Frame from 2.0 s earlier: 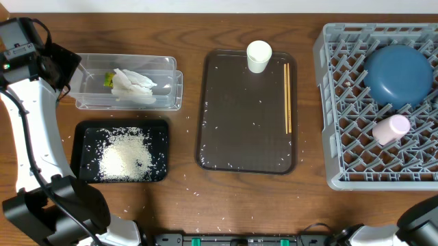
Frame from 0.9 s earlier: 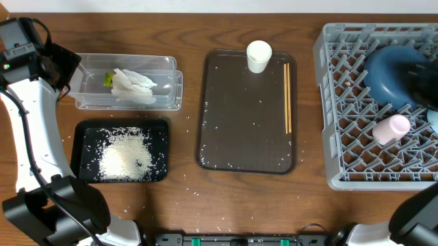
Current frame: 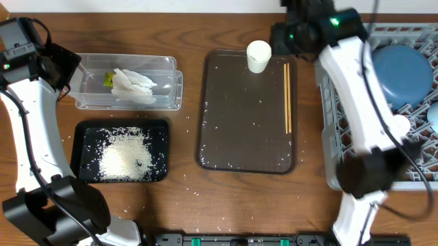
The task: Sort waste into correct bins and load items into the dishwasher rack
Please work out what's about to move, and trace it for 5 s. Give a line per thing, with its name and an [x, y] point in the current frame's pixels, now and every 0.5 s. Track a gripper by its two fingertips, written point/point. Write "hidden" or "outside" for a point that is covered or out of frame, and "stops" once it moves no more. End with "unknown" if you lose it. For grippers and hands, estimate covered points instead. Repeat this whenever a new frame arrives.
white cup: [259, 56] [259, 56] [259, 56] hidden [259, 59] [306, 50] [381, 36] [437, 27] hidden [437, 45] [436, 60]
right gripper: [274, 52]/[298, 49] [241, 56]/[271, 49] [239, 65]/[270, 56] [241, 71]/[271, 61] [244, 70]/[269, 61] [291, 55]/[318, 51] [337, 41]/[368, 40] outside outside outside outside

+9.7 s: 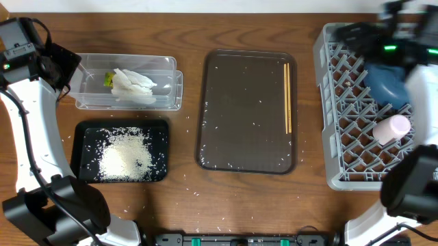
wooden chopstick: [286, 98] [286, 98] [286, 98] [286, 98] [286, 98] [285, 98] [282, 98] [279, 98] [327, 57] [358, 58] [343, 80]
right gripper: [337, 38]/[344, 29] [301, 63]/[315, 59] [270, 92]/[290, 92] [272, 92]/[291, 92] [273, 93]/[290, 93] [274, 94]/[288, 94] [275, 94]/[284, 94] [276, 95]/[282, 95] [324, 56]/[330, 56] [355, 56]/[361, 56] [338, 68]/[344, 68]

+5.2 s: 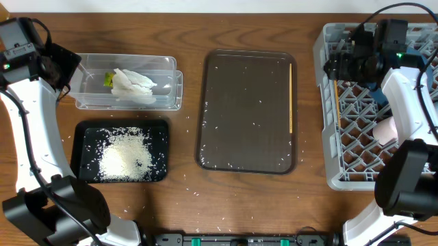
wooden chopstick: [291, 98] [291, 98] [289, 98] [282, 98] [304, 84] [326, 71] [346, 61] [336, 92] stops
right gripper: [331, 74]/[336, 74] [303, 82]/[314, 82] [281, 91]/[294, 91] [279, 100]/[285, 100] [301, 88]/[307, 88] [324, 76]/[329, 76] [343, 65]/[349, 65] [332, 81]/[338, 81] [328, 88]/[341, 87] [285, 143]/[299, 121] [286, 154]/[299, 129]

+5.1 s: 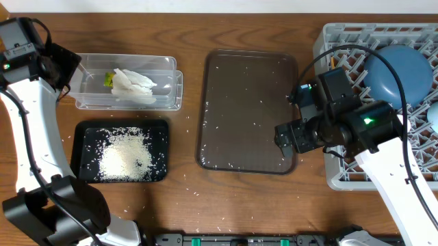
left gripper: [49, 72]/[56, 99] [49, 72]/[56, 99] [49, 72]/[56, 99] [49, 72]/[56, 99] [49, 72]/[56, 99] [49, 72]/[56, 99] [49, 72]/[56, 99] [49, 72]/[56, 99] [49, 72]/[56, 99] [48, 78]/[57, 104] [48, 103]/[70, 125]
right gripper: [286, 155]/[300, 130] [279, 152]/[301, 123] [282, 156]/[318, 135] [288, 155]/[324, 136] [293, 153]/[330, 137] [300, 149]/[339, 136] [306, 146]/[346, 136] [311, 143]/[353, 137] stops

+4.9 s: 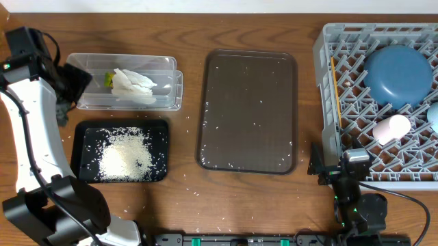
left gripper: [42, 101]/[62, 124] [73, 112]/[101, 128] [103, 123]/[139, 131] [107, 130]/[144, 133] [111, 137]/[150, 136] [114, 139]/[151, 136] stops

